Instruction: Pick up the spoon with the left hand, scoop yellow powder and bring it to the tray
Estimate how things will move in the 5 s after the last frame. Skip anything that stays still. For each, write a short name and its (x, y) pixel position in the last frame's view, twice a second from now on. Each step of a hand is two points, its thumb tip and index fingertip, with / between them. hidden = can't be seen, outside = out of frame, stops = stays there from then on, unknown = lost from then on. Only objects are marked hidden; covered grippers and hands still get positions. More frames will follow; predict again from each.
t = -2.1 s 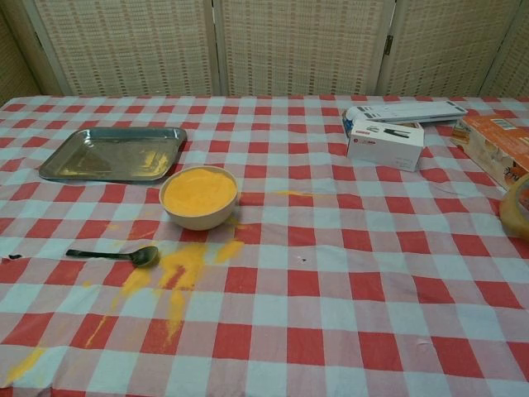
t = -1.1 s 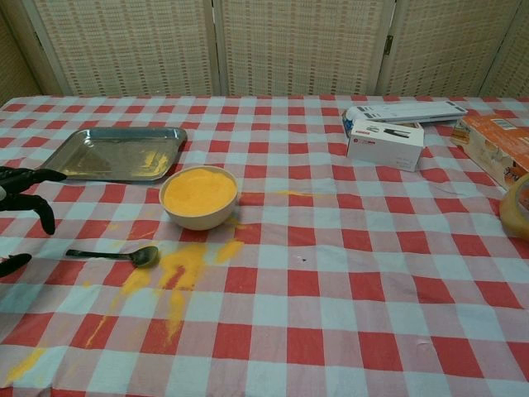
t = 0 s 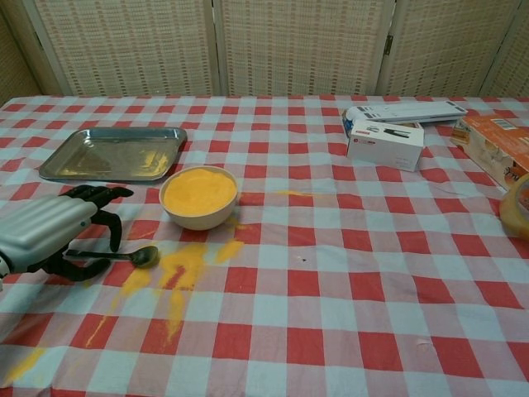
dark spoon: (116, 256) (116, 257) (101, 240) (85, 183) (165, 175) (187, 190) (183, 194) (181, 195) (180, 194) (180, 194) (176, 198)
left robot hand: (108, 262)/(114, 251) (111, 260)/(113, 253) (96, 242)/(99, 235) (79, 187)/(83, 179) (155, 176)/(160, 170) (174, 191)/(179, 184) (172, 195)/(176, 188) (167, 187)/(179, 175) (149, 183)/(165, 177) (139, 185)/(155, 182) (133, 197)/(149, 194)

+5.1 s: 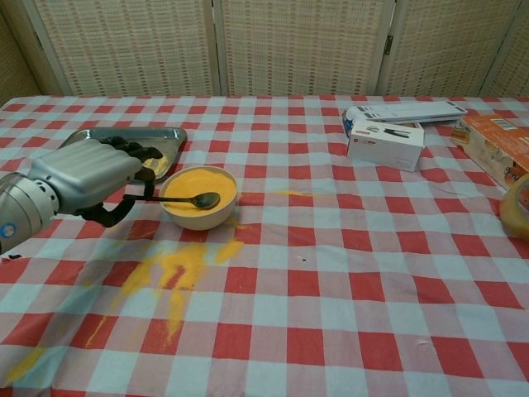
dark spoon: (175, 199) (175, 199) (175, 199) (175, 199) (175, 199) (175, 199) (175, 199) (172, 203) (161, 223) (165, 210) (153, 175)
left robot hand: (132, 200)/(148, 197) (127, 206)/(146, 186) (125, 210)/(143, 189) (123, 208)/(139, 190) (123, 205)/(138, 190) (126, 203)/(137, 192) (127, 203)/(136, 194) (128, 203)/(135, 195) (126, 203)/(130, 198) (123, 195)/(127, 189) (107, 165)/(111, 158)

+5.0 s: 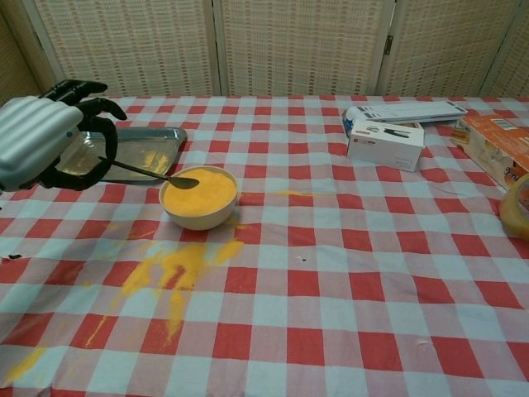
dark spoon: (153, 175) (168, 183) (174, 193) (165, 188) (162, 177) (167, 173) (167, 189) (159, 185) (160, 172) (166, 163) (165, 167)
left robot hand: (107, 165)/(111, 158) (124, 172)/(129, 166) (133, 182)/(137, 176) (126, 174)/(130, 168) (124, 161)/(128, 155) (126, 159)/(131, 153) (125, 175)/(129, 169) (118, 170)/(122, 164) (119, 157)/(123, 151) (124, 150)/(129, 144) (124, 157)/(129, 151)

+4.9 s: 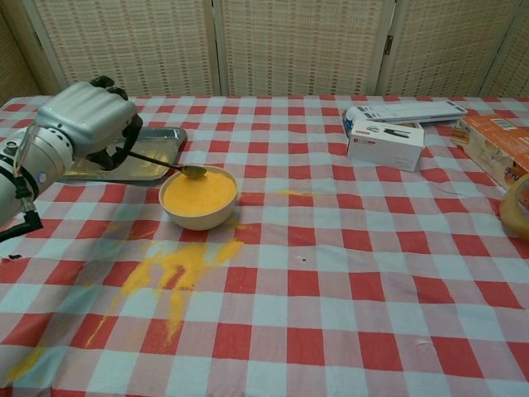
dark spoon: (164, 164) (171, 180) (167, 163) (169, 166) (169, 182) (164, 180) (161, 186) (155, 175) (166, 169) (166, 162) (159, 175)
left robot hand: (123, 155)/(127, 149) (129, 166)/(133, 161) (127, 146)/(131, 140) (129, 154)/(133, 148) (127, 170)/(131, 164) (123, 160)/(127, 154) (118, 164)/(123, 158) (116, 153)/(121, 147) (127, 147)/(132, 141) (124, 143)/(129, 137) (117, 156)/(121, 151)

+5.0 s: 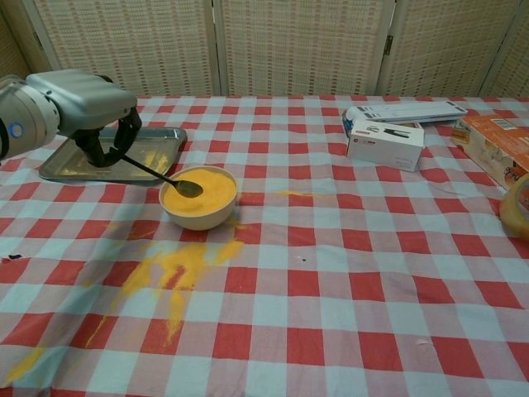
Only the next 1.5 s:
dark spoon: (159, 175) (168, 120) (132, 120) (122, 141)
left robot hand: (117, 156)/(121, 151) (124, 112)/(127, 106) (92, 114)/(96, 108) (82, 136)/(86, 131)

